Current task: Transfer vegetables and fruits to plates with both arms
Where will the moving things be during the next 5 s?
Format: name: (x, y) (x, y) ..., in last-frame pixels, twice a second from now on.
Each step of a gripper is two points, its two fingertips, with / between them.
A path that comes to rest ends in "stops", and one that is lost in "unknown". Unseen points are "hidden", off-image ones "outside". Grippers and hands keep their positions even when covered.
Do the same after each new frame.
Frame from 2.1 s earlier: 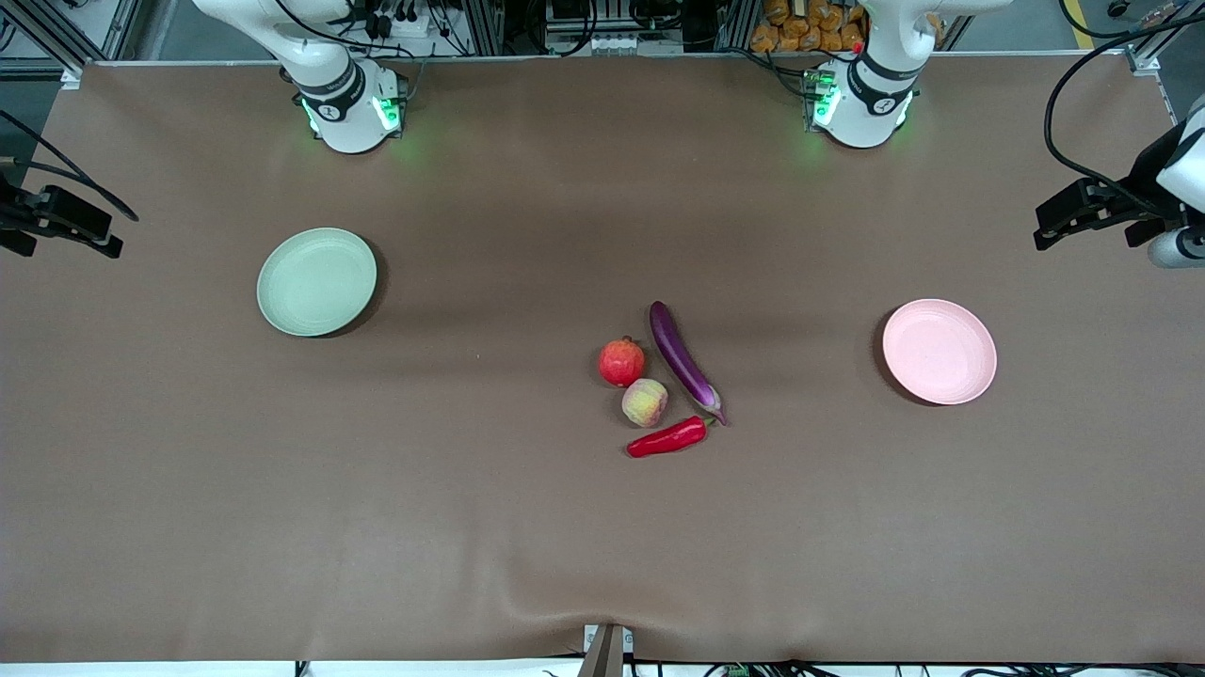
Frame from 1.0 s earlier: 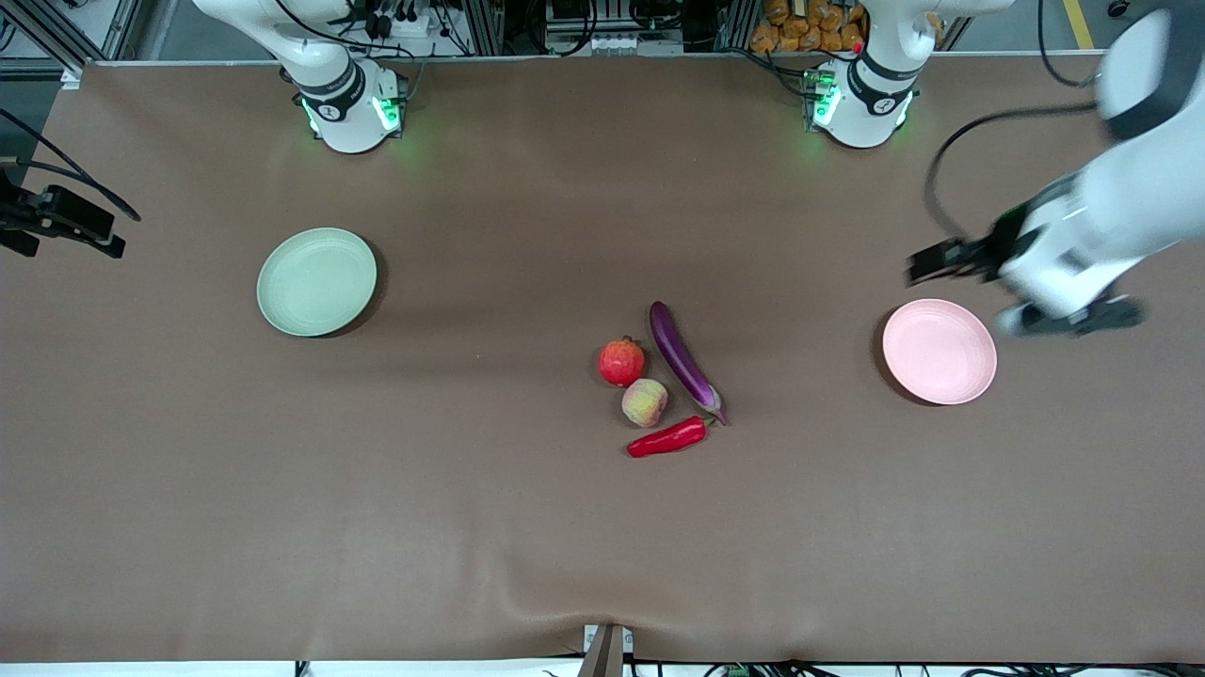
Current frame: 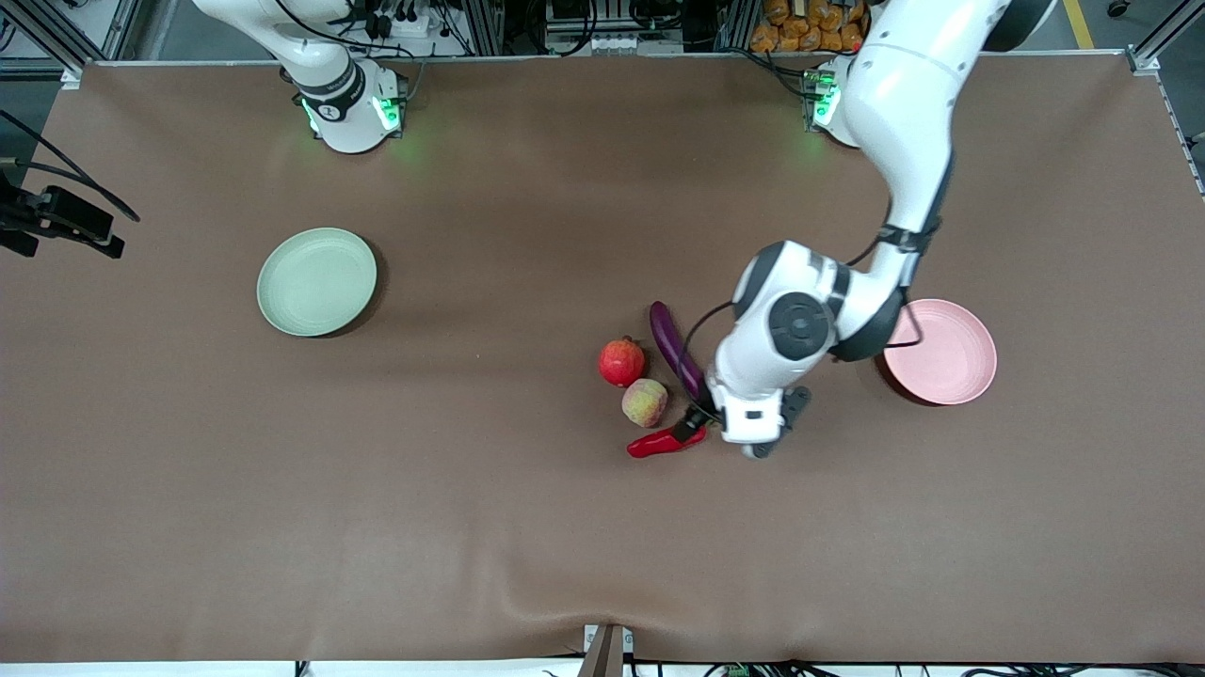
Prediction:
purple eggplant: (685, 361) (685, 361) (685, 361) (685, 362) (691, 361) (753, 344) (907, 351) (939, 342) (958, 333) (948, 339) (938, 344)
robot's left gripper: (681, 432)/(713, 393) (682, 413)/(710, 372) (687, 391)/(714, 351) (684, 388)/(709, 353) (695, 382)/(706, 367) (764, 373)/(778, 358) (914, 384)/(931, 372) (948, 371)/(966, 361) (955, 359)/(973, 350) (945, 362)/(971, 350) (934, 375)/(983, 352)
robot's right gripper: (38, 249)/(118, 251) (37, 249)/(117, 251) (37, 249)/(117, 251) (37, 249)/(117, 250) (37, 249)/(117, 250) (41, 248)/(121, 250) (42, 248)/(121, 250) (42, 248)/(121, 250) (42, 248)/(121, 250) (42, 248)/(122, 250) (69, 254)/(147, 253)

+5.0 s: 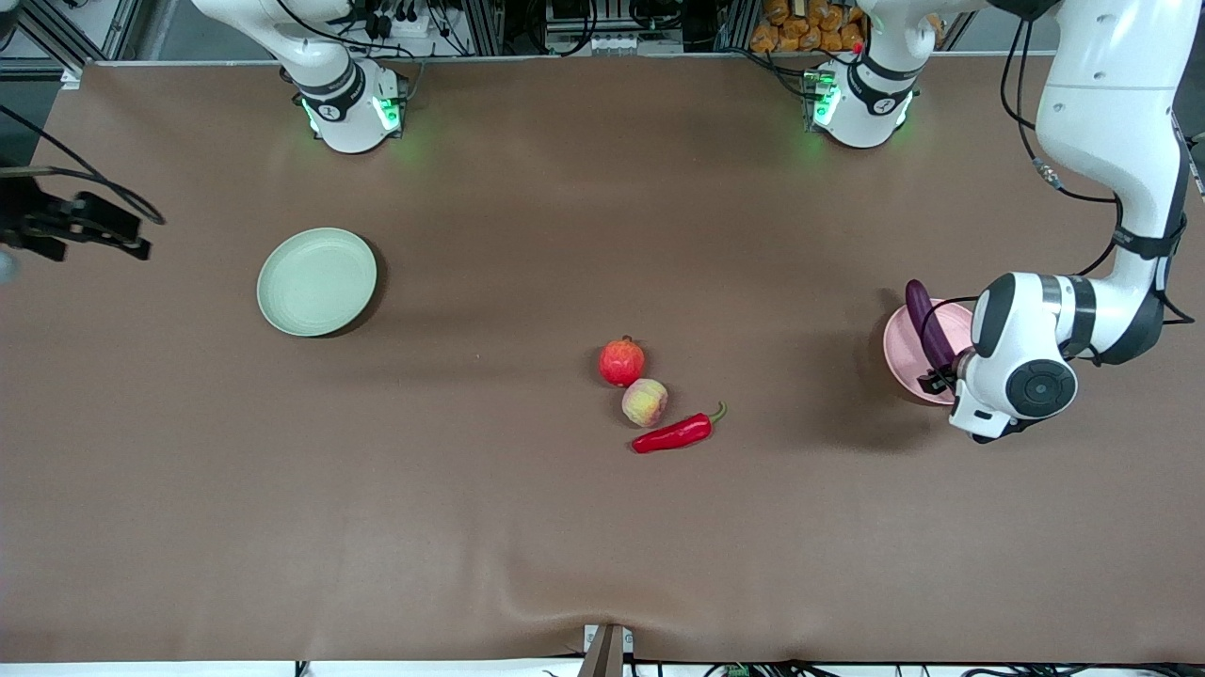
red pomegranate: (621, 361) (621, 361) (621, 361) (621, 361) (621, 361) (621, 361) (599, 354) (450, 341) (307, 305) (285, 289) (275, 283)
red chili pepper: (676, 434) (676, 434) (676, 434) (676, 434) (676, 434) (676, 434) (676, 434) (676, 434) (676, 435) (682, 441) (714, 464)
robot's left gripper: (934, 374)/(983, 351) (894, 388)/(944, 359) (818, 422)/(859, 384) (893, 490)/(913, 437) (896, 504)/(887, 444) (837, 489)/(820, 432) (746, 472)/(740, 419) (687, 459)/(687, 409) (682, 458)/(684, 410) (682, 454)/(683, 428) (718, 487)/(717, 466)
robot's right gripper: (68, 254)/(146, 252) (242, 288)/(313, 269) (469, 317)/(531, 313) (596, 333)/(645, 344) (591, 350)/(638, 358) (593, 359)/(638, 365) (592, 350)/(628, 356) (422, 344)/(464, 346) (278, 309)/(322, 302) (258, 297)/(298, 286) (249, 291)/(285, 281)

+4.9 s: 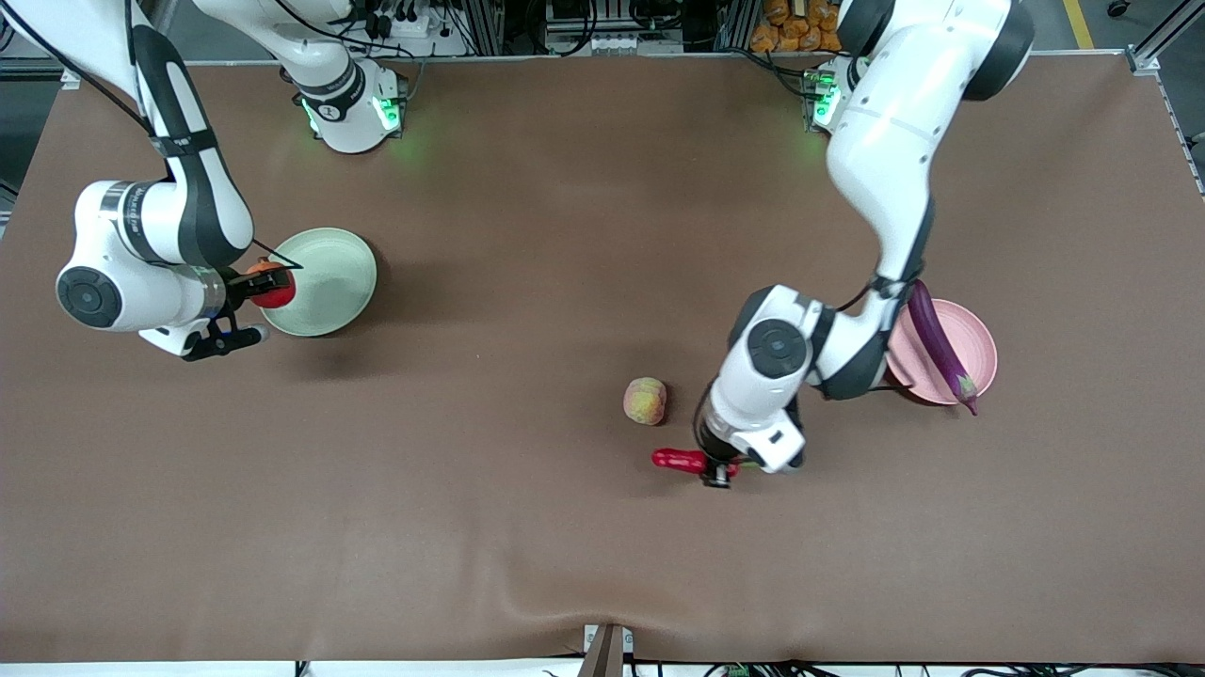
red pomegranate: (271, 284) (295, 277) (291, 291) (287, 305) stops
yellow-pink peach: (646, 401) (646, 401) (646, 401) (646, 401) (646, 401) (646, 401) (647, 401) (649, 402) (658, 398) (654, 399) (615, 408)
red chili pepper: (699, 463) (796, 474) (849, 420) (901, 364) (916, 346) (917, 347) (913, 357) (908, 366) stops
robot's left gripper: (706, 478)/(705, 458) (803, 493)/(804, 470) (846, 434)/(856, 415) (900, 373)/(917, 360) (919, 359)/(939, 351) (912, 362)/(932, 355) (905, 372)/(931, 363) (896, 381)/(948, 364) (910, 392)/(966, 372) (942, 360)/(1007, 346) (1004, 303)/(1079, 296)
robot's right gripper: (246, 292)/(282, 281) (269, 283)/(304, 273) (271, 300)/(318, 286) (391, 284)/(449, 283) (541, 339)/(586, 360) (615, 359)/(652, 385) (636, 383)/(672, 405) (622, 389)/(667, 403) (634, 385)/(679, 396) (644, 384)/(682, 394) (618, 394)/(655, 408)

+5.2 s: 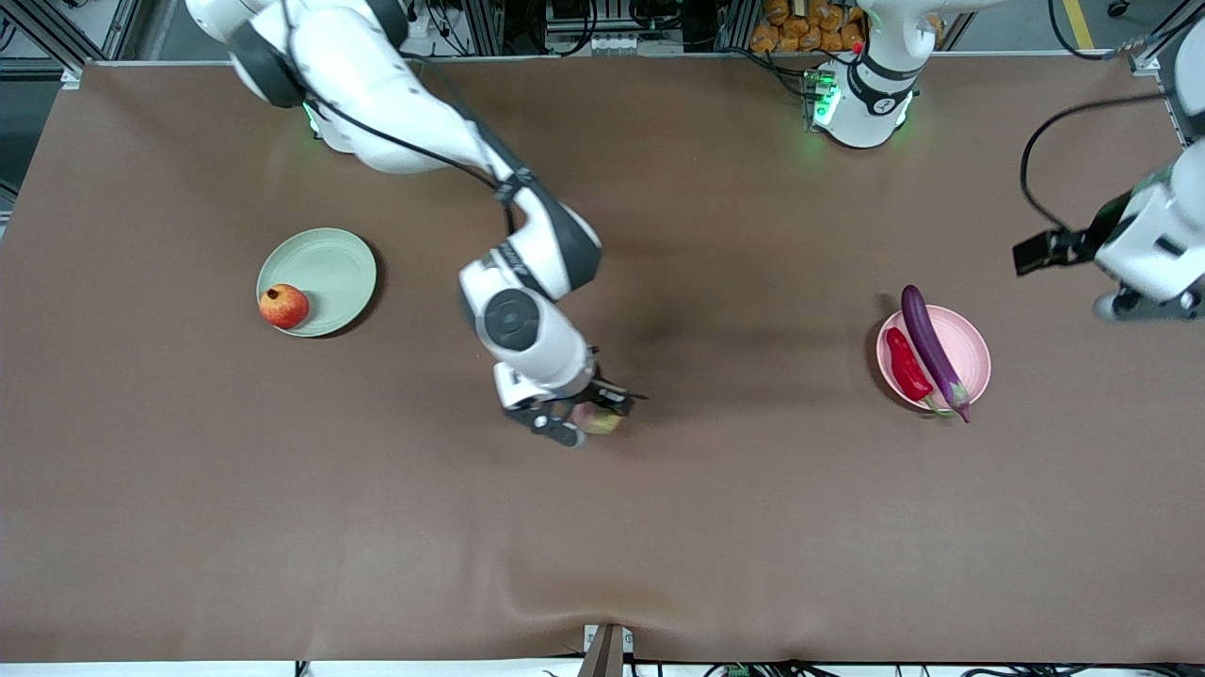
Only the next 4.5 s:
yellow-pink peach: (599, 412) (482, 378) (391, 330) (326, 290) stops
robot's left gripper: (1020, 269)/(1099, 263) (1014, 249)/(1093, 245) (1023, 244)/(1105, 240) (1019, 227)/(1103, 229) (1024, 226)/(1106, 229) (1026, 222)/(1110, 225) (1013, 220)/(1096, 222) stops
robot's right gripper: (580, 393)/(618, 409) (459, 363)/(502, 370) (361, 301)/(403, 291) (286, 283)/(326, 273) (294, 282)/(333, 272) (292, 285)/(339, 273) (287, 318)/(339, 302) (207, 345)/(272, 324) (146, 328)/(225, 305) (150, 261)/(235, 244)

